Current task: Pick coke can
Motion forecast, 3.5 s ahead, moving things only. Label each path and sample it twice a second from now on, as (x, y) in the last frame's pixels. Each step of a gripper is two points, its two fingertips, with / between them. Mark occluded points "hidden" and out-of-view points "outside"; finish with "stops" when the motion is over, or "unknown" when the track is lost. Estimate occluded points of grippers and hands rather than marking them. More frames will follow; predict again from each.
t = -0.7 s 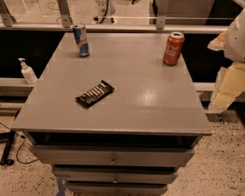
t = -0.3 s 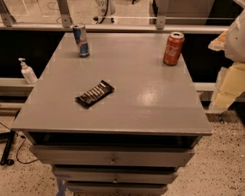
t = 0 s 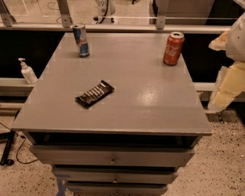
red coke can: (173, 49) (173, 49) (173, 49) (173, 49) (173, 49) (173, 49) (172, 46) (170, 41)
robot gripper: (214, 109)/(212, 101) (205, 95)/(206, 86) (198, 78)/(200, 70) (190, 64)/(194, 56) (182, 57)/(185, 50) (173, 51)/(177, 43) (169, 45)/(172, 37) (167, 39)/(170, 31)

